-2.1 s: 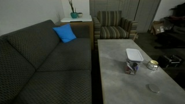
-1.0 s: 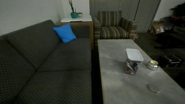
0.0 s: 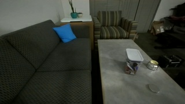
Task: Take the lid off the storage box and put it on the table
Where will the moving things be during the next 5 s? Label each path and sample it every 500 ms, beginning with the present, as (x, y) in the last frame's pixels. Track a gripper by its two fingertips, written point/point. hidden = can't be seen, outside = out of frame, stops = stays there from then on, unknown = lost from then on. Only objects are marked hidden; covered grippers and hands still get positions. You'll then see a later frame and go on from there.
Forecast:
gripper: outside outside outside/(173, 0) (153, 11)/(151, 16) (141, 21)/(142, 25) (136, 32)/(139, 36) (135, 47)/(137, 49) (135, 48)/(136, 48) (135, 53)/(135, 53) (135, 54)/(135, 54) (134, 54)/(134, 54)

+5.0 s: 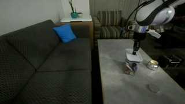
gripper: (134, 54)/(134, 54) (136, 54)/(136, 55) (136, 48)/(137, 51) (132, 46)/(133, 50) (131, 49)/(132, 54) (133, 51)/(134, 56) (134, 50)/(134, 56) (133, 49)/(132, 55) (132, 50)/(130, 55) stops

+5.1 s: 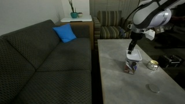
white plastic lid: (134, 55) (134, 55) (134, 55) (134, 55) (134, 55) (134, 55) (134, 55) (134, 55) (132, 54) (130, 51) (132, 45)
clear storage box with snacks: (132, 62) (132, 62) (132, 62) (132, 62) (132, 62) (132, 62) (132, 62) (132, 62) (130, 61) (128, 61) (128, 61)
gripper: (131, 51)/(130, 54) (131, 51)/(130, 55) (134, 52)/(135, 57) (135, 52)/(137, 57) (135, 52)/(137, 57) (135, 51)/(135, 56) (133, 51)/(133, 56) (132, 51)/(132, 55) (131, 51)/(131, 54) (128, 47)/(128, 50) (130, 42)/(131, 45)

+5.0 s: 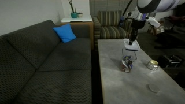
white plastic lid: (132, 45) (149, 53) (159, 62) (156, 68) (154, 72) (150, 75) (149, 75) (148, 73) (146, 72) (144, 72) (142, 72)
gripper: (130, 42)/(131, 45) (147, 49)/(148, 52) (158, 57)/(158, 60) (156, 64)/(155, 68) (155, 68)/(151, 70) (152, 73)/(148, 75) (150, 72)/(146, 73) (149, 70)/(145, 72) (148, 68)/(144, 70) (146, 69)/(142, 71) (144, 69)/(140, 71)

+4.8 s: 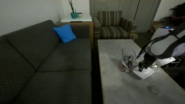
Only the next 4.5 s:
white plastic lid: (143, 72) (141, 73) (140, 72) (140, 71) (139, 70) (138, 70) (137, 72) stops
clear storage box with snacks: (128, 61) (127, 60) (126, 60) (126, 60) (125, 60) (125, 60) (125, 60) (125, 60) stops
gripper: (145, 69)/(141, 71) (142, 70)/(138, 71) (142, 69)/(138, 71) (142, 67)/(138, 69) (141, 66)/(137, 67) (140, 67)/(136, 69) (138, 68)/(134, 70) (138, 67)/(133, 71) (136, 63)/(132, 67) (138, 56)/(136, 59)

